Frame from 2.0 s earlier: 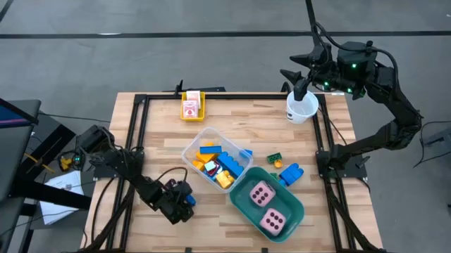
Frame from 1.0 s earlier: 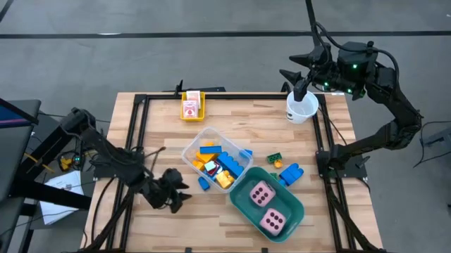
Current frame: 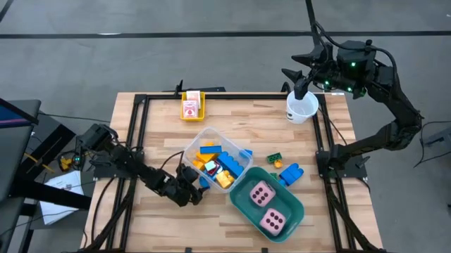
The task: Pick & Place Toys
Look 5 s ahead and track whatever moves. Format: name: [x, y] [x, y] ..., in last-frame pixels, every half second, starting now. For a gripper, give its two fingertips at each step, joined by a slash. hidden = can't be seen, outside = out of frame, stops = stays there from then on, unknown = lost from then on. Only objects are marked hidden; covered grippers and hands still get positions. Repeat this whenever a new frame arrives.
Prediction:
small blue block: [204, 183] [204, 184] [206, 171] [208, 157] [209, 144] [216, 150] [236, 162] stops
robot's left gripper: [200, 174]/[208, 188] [203, 179]/[209, 191] [199, 192]/[201, 202] [194, 155]/[194, 168] [212, 140]/[213, 152] [213, 134]/[215, 150] [205, 123]/[208, 140] [195, 115]/[200, 132] [197, 118]/[203, 134] stops
robot's right gripper: [282, 70]/[291, 59] [282, 70]/[291, 59] [282, 70]/[291, 59] [281, 72]/[290, 62] [283, 107]/[293, 99] [281, 132]/[289, 123] [282, 138]/[286, 127] [276, 160]/[275, 148] [271, 163]/[270, 152] [270, 166]/[269, 156] [275, 162]/[275, 156]

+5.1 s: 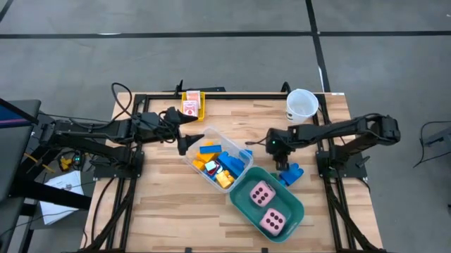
green block: hidden [260, 132] [237, 138] hidden hidden hidden hidden [268, 157] [268, 158] [268, 158] hidden
small yellow block: hidden [260, 142] [237, 148] hidden hidden hidden [261, 158] stops
robot's left gripper: [199, 118]/[205, 134] [200, 127]/[203, 144] [191, 143]/[193, 158] [189, 145]/[190, 159] [192, 144]/[193, 158] stops
robot's right gripper: [273, 159]/[273, 153] [255, 137]/[256, 132] [232, 142]/[233, 137] [260, 135]/[262, 129] [267, 146]/[268, 139] [268, 151]/[270, 144] [266, 149]/[269, 141] [272, 154]/[275, 146] [272, 157]/[267, 147] [272, 164]/[266, 155] [269, 163]/[267, 158]

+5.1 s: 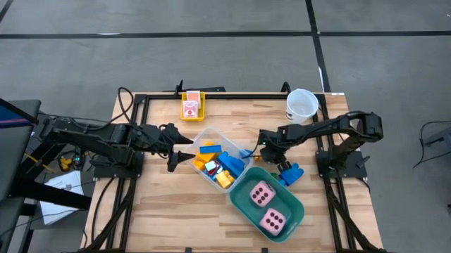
green block: hidden [270, 136] [235, 131] [230, 152] [229, 151] [225, 160] [218, 171] stops
rounded blue block: [246, 153] [246, 153] [246, 153] [246, 153] [246, 153] [246, 153] [246, 153] [246, 153] [246, 153] [246, 149] [247, 139]
robot's left gripper: [194, 143]/[196, 156] [194, 143]/[196, 156] [193, 141]/[196, 154] [192, 145]/[193, 158] [192, 145]/[193, 158] [192, 145]/[193, 158] [188, 135]/[191, 148] [182, 127]/[188, 138] stops
robot's right gripper: [271, 161]/[269, 156] [268, 140]/[269, 135] [234, 137]/[234, 132] [229, 155]/[229, 151] [228, 155]/[228, 150] [228, 159]/[228, 146] [253, 123]/[258, 111] [251, 142]/[255, 133] [246, 151]/[250, 143] [245, 153]/[248, 143] [248, 141]/[250, 133]

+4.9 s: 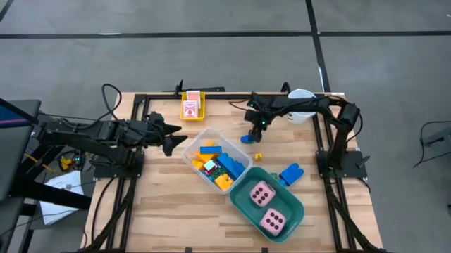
rounded blue block: [247, 139] [247, 139] [247, 139] [249, 131] [248, 124] [235, 137] [225, 148] [224, 151] [223, 155] [224, 167] [224, 167]
robot's right gripper: [248, 141]/[251, 132] [245, 143]/[245, 133] [245, 145]/[245, 134] [245, 140]/[246, 136] [249, 122]/[251, 118] [232, 132]/[233, 128] [222, 155]/[223, 151] [220, 158]/[222, 154] [219, 161]/[222, 152] [219, 161]/[222, 151] [258, 158]/[260, 146]

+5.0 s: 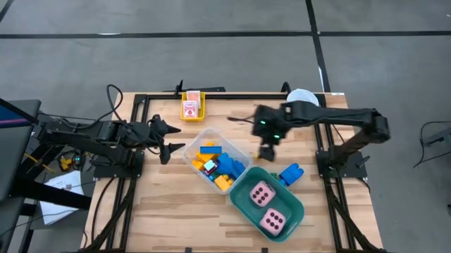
large blue block: [291, 174] [291, 174] [291, 174] [291, 174] [291, 174] [291, 174] [292, 172] [295, 169] [285, 160] [234, 146] [223, 144]
robot's left gripper: [182, 131]/[186, 144] [182, 124]/[188, 136] [186, 124]/[193, 136] [192, 128]/[198, 140] [192, 128]/[198, 140] [192, 127]/[198, 140] [193, 128]/[199, 140] [195, 129]/[200, 142] [196, 128]/[201, 141] [195, 127]/[200, 140] [188, 122]/[192, 135]
robot's right gripper: [258, 158]/[260, 146] [299, 169]/[295, 154] [297, 178]/[290, 162] [294, 181]/[287, 165] [295, 183]/[287, 166] [294, 180]/[289, 164] [292, 178]/[289, 166] [291, 177]/[291, 164] [283, 168]/[285, 156] [227, 141]/[226, 135] [219, 149]/[217, 142]

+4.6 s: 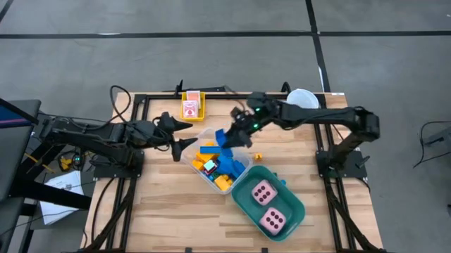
small yellow block: [258, 156] [258, 156] [258, 156] [258, 156] [258, 156] [258, 156] [258, 156] [258, 156] [258, 155] [255, 142] [249, 112]
large blue block: [223, 143] [223, 145] [223, 147] [223, 155] [221, 164] stops
robot's left gripper: [194, 126]/[198, 139] [187, 122]/[192, 135] [188, 124]/[192, 136] [188, 123]/[191, 136] [185, 111]/[191, 124] [170, 86]/[180, 90] [170, 82]/[178, 85] [175, 86]/[182, 90] [174, 88]/[180, 94] [171, 88]/[175, 95] [173, 91]/[176, 102]
robot's right gripper: [223, 146]/[222, 140] [219, 149]/[217, 143] [220, 149]/[220, 143] [224, 147]/[223, 143] [238, 132]/[238, 127] [264, 137]/[265, 129] [262, 152]/[260, 142] [258, 160]/[256, 149] [255, 161]/[254, 153] [261, 156]/[261, 152] [248, 112]/[248, 109]

